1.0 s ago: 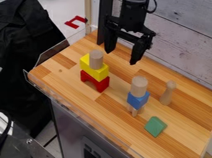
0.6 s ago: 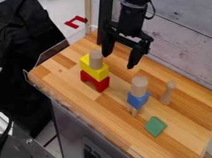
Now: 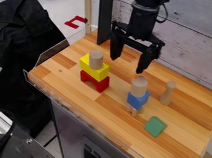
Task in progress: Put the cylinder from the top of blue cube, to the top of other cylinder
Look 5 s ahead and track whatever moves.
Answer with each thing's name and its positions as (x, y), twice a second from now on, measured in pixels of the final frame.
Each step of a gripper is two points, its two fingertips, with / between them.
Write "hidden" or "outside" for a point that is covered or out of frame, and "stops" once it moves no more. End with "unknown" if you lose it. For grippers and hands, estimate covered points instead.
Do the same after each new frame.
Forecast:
wooden cylinder: (139, 86) (139, 86) (139, 86) (137, 83) (136, 79) (135, 76) (112, 44) (92, 45) (88, 47) (91, 46) (96, 47)
black robot gripper: (114, 58)/(139, 72) (122, 65)/(149, 81) (125, 74)/(151, 90) (123, 75)/(147, 89) (122, 76)/(143, 87) (121, 77)/(139, 86) (98, 48)/(116, 54) (79, 50)/(97, 54) (75, 51)/(93, 55) (78, 51)/(96, 55) (84, 50)/(101, 55)

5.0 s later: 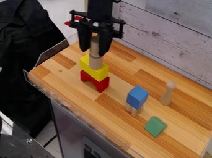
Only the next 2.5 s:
black robot gripper: (84, 50)/(101, 55) (87, 52)/(104, 57) (86, 53)/(103, 58) (83, 51)/(102, 56) (79, 50)/(105, 56) (79, 35)/(107, 42)

